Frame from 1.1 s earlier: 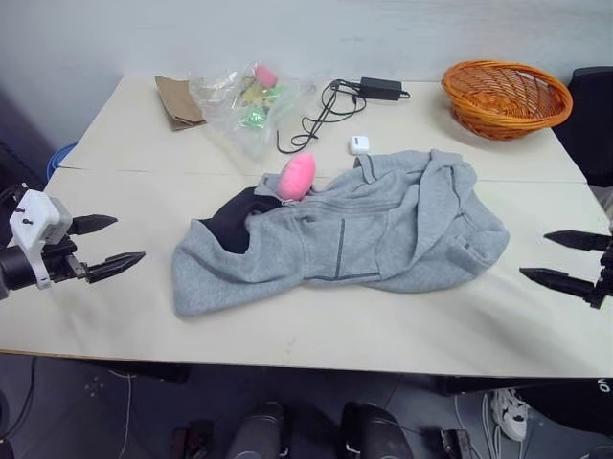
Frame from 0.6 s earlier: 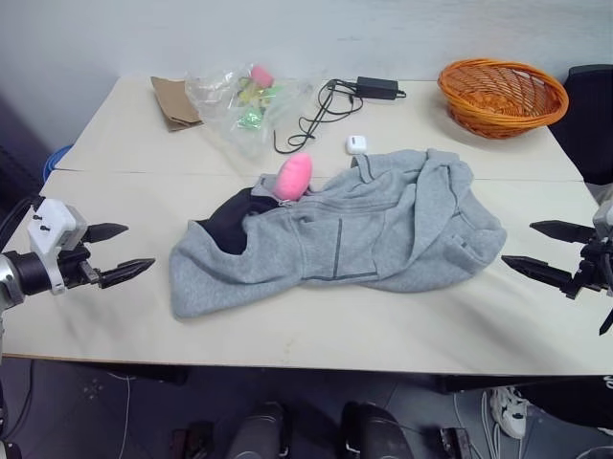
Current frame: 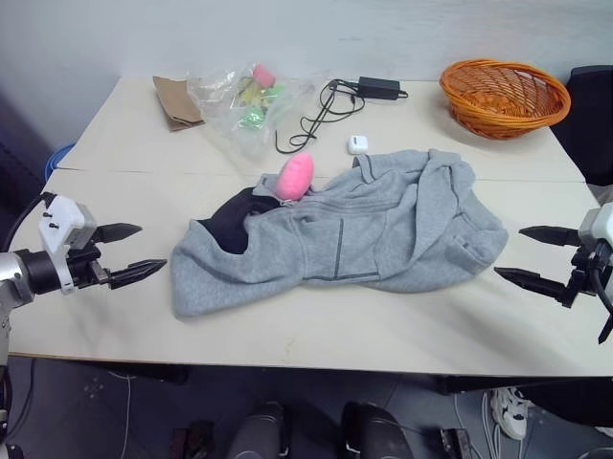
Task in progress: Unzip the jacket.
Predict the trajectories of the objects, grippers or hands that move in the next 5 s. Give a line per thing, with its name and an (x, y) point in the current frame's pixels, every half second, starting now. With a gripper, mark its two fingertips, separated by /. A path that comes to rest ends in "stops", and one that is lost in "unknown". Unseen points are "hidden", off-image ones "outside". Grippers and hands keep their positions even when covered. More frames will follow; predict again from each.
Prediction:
grey hooded jacket: (345, 232) (345, 232) (339, 231) (338, 241) (343, 274) (343, 279) (341, 279) (338, 278) (342, 285) (347, 303) (347, 296)
pink plush zipper charm: (295, 177) (295, 177) (287, 178) (285, 183) (285, 199) (284, 202) (284, 202) (285, 201) (289, 200) (291, 200) (297, 199)
left gripper: (143, 229)/(168, 261) (233, 285)/(230, 339) (237, 292)/(235, 317) (215, 301)/(214, 306) (166, 307)/(164, 314) (172, 322)/(164, 345) (203, 306)/(189, 354) (252, 279)/(237, 331) (252, 276)/(238, 326) (249, 274)/(237, 322) (262, 194)/(269, 227)
right gripper: (518, 230)/(493, 269) (487, 245)/(486, 292) (466, 243)/(468, 273) (480, 286)/(480, 294) (491, 366)/(490, 377) (498, 336)/(498, 366) (491, 270)/(497, 316) (458, 267)/(473, 293) (461, 309)/(475, 330) (427, 422)/(446, 448) (442, 332)/(459, 389)

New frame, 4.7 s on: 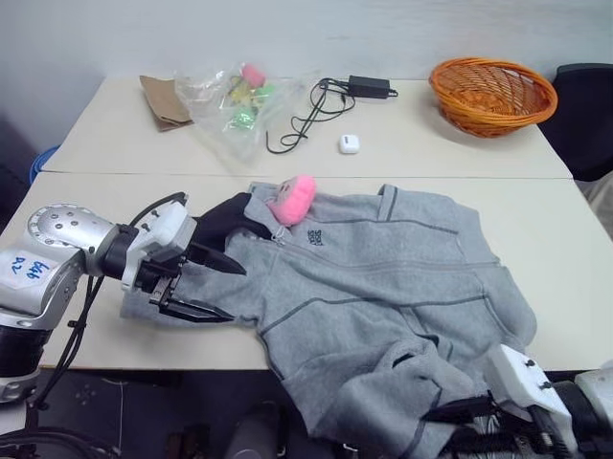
grey hooded jacket: (349, 304) (347, 291) (347, 291) (347, 291) (347, 291) (347, 291) (347, 291) (347, 291) (347, 291) (345, 289) (342, 287)
pink plush zipper charm: (293, 200) (299, 199) (300, 200) (312, 191) (334, 235) (355, 278) (356, 276) (360, 270) (423, 239) (484, 210) hidden
left gripper: (246, 273)/(235, 318) (273, 142)/(291, 165) (298, 187)/(308, 199) (312, 179)/(317, 185) (320, 211)/(320, 234) (329, 243)/(323, 284) (294, 225)/(288, 265) (287, 228)/(281, 258) (288, 235)/(282, 261) (285, 236)/(280, 262) (279, 239)/(274, 265)
right gripper: (421, 416)/(439, 449) (456, 275)/(473, 348) (420, 198)/(401, 250) (420, 196)/(397, 243) (402, 226)/(389, 275) (384, 256)/(380, 308) (375, 266)/(375, 290) (384, 265)/(384, 278) (447, 236)/(444, 249) (508, 208)/(502, 221) outside

